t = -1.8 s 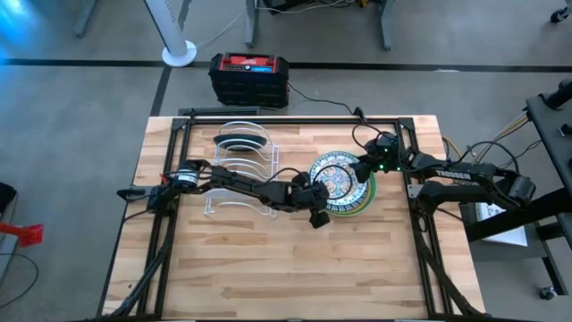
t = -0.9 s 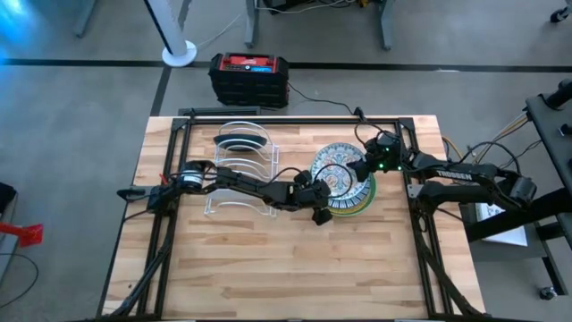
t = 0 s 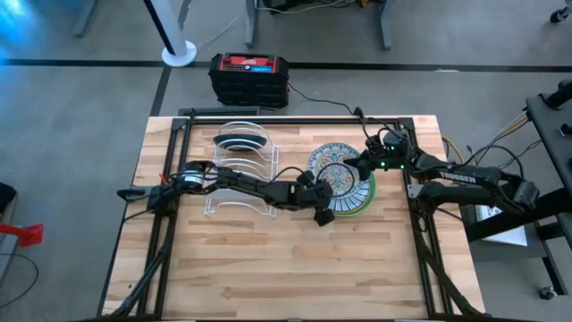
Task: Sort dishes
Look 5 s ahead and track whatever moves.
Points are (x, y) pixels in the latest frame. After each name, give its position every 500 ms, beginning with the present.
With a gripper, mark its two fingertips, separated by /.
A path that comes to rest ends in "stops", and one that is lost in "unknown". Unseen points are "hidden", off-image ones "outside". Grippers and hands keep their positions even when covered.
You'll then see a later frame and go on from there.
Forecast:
floral patterned plate: (338, 171) (340, 170) (342, 170) (343, 176) (343, 182) (343, 191) (343, 196) (342, 196) (341, 194) (340, 191) (340, 186)
robot's left gripper: (328, 193)/(330, 197) (337, 197)/(339, 201) (336, 185)/(337, 190) (334, 178)/(336, 183) (318, 172)/(320, 177) (317, 185)/(319, 191) (309, 181)/(316, 195) (317, 188)/(323, 204) (323, 194)/(325, 198) (325, 188)/(325, 189) (323, 182)/(323, 183)
robot's right gripper: (345, 162)/(345, 161) (346, 161)/(347, 161) (350, 160)/(350, 160) (354, 162)/(354, 161) (352, 172)/(352, 171) (352, 184)/(352, 183) (349, 186)/(349, 184) (349, 184)/(349, 182) (346, 188)/(345, 186) (346, 182)/(345, 175) (349, 170)/(349, 161)

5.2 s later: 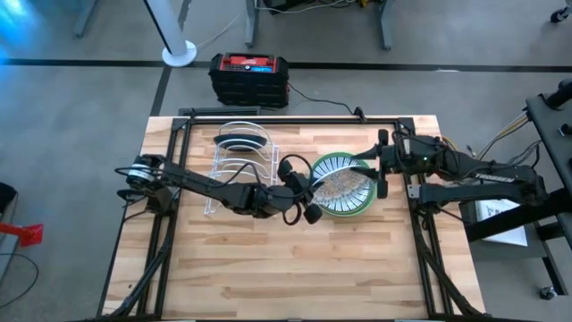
floral patterned plate: (340, 183) (334, 169) (329, 158) (319, 149) (317, 149) (319, 158) (324, 168) stops
robot's left gripper: (323, 180)/(323, 180) (314, 164)/(315, 164) (305, 148)/(305, 149) (293, 139)/(293, 139) (293, 143)/(293, 144) (295, 151)/(296, 151) (304, 165)/(305, 165) (303, 169)/(304, 169) (301, 170)/(304, 172) (299, 168)/(305, 173) (297, 168)/(302, 175)
robot's right gripper: (353, 167)/(353, 157) (360, 176)/(359, 167) (367, 196)/(365, 189) (350, 190)/(352, 182) (339, 191)/(341, 187) (338, 189)/(340, 185) (337, 180)/(337, 178) stops

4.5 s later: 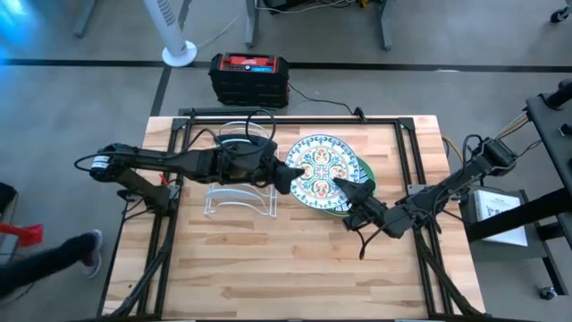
floral patterned plate: (323, 172) (323, 171) (323, 170) (323, 170) (324, 169) (326, 166) (328, 162) (329, 159) (333, 150) (326, 142) (314, 135)
robot's left gripper: (299, 168)/(305, 173) (297, 168)/(302, 175) (296, 166)/(303, 173) (294, 164)/(303, 174) (293, 164)/(302, 175) (292, 159)/(300, 172) (293, 156)/(300, 169) (288, 151)/(295, 166) (288, 144)/(293, 164) (275, 132)/(285, 151) (261, 109)/(276, 126)
robot's right gripper: (335, 180)/(335, 179) (335, 180)/(335, 180) (335, 180)/(336, 179) (336, 179)/(337, 178) (336, 179)/(337, 178) (339, 176)/(340, 175) (341, 173)/(342, 172) (341, 172)/(342, 170) (346, 164)/(347, 162) (337, 156)/(338, 154) (326, 148)/(326, 146)

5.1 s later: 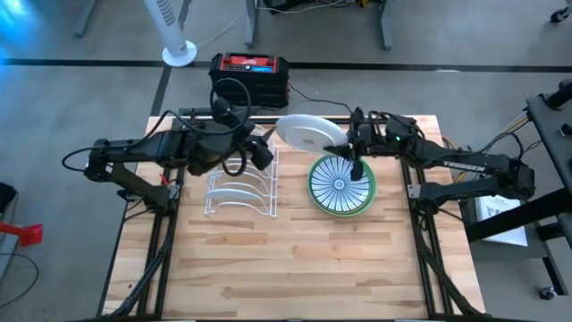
floral patterned plate: (312, 133) (303, 129) (293, 125) (285, 123) (279, 127) (273, 132) (269, 137) (268, 142) (267, 146) stops
robot's left gripper: (260, 108)/(275, 125) (253, 100)/(267, 118) (250, 97)/(264, 115) (239, 90)/(256, 106) (239, 90)/(256, 106) (227, 84)/(246, 98) (228, 84)/(247, 98) (232, 86)/(250, 100) stops
robot's right gripper: (324, 145)/(324, 144) (310, 137)/(310, 135) (302, 135)/(302, 133) (294, 135)/(294, 134) (287, 136)/(287, 135) (283, 144)/(283, 142) (282, 147)/(282, 146) (281, 152)/(281, 150) (281, 154)/(281, 153) (281, 160)/(280, 159) (278, 157)/(278, 156)

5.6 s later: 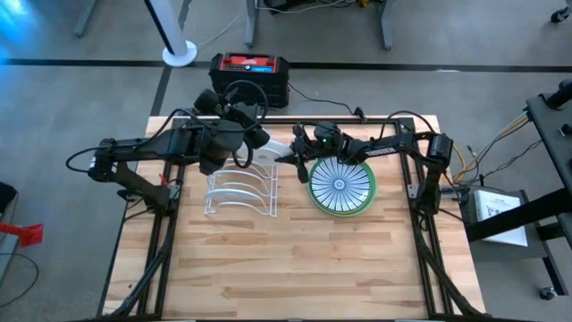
floral patterned plate: (262, 150) (262, 150) (263, 150) (262, 152) (261, 152) (260, 153) (256, 155) (252, 156) (247, 158) stops
robot's right gripper: (275, 159)/(275, 158) (276, 160)/(276, 159) (276, 161)/(276, 159) (275, 162)/(275, 160) (275, 159)/(275, 157) (275, 161)/(275, 160) (266, 163)/(266, 162) (262, 165)/(262, 164) stops

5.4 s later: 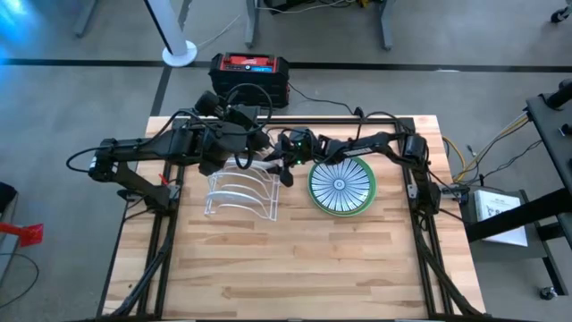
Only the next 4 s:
robot's right gripper: (264, 172)/(264, 162) (270, 174)/(269, 163) (275, 176)/(275, 165) (275, 170)/(275, 163) (273, 166)/(273, 165) (272, 166)/(272, 165) (272, 169)/(272, 165) (274, 173)/(274, 165) (279, 175)/(279, 165)

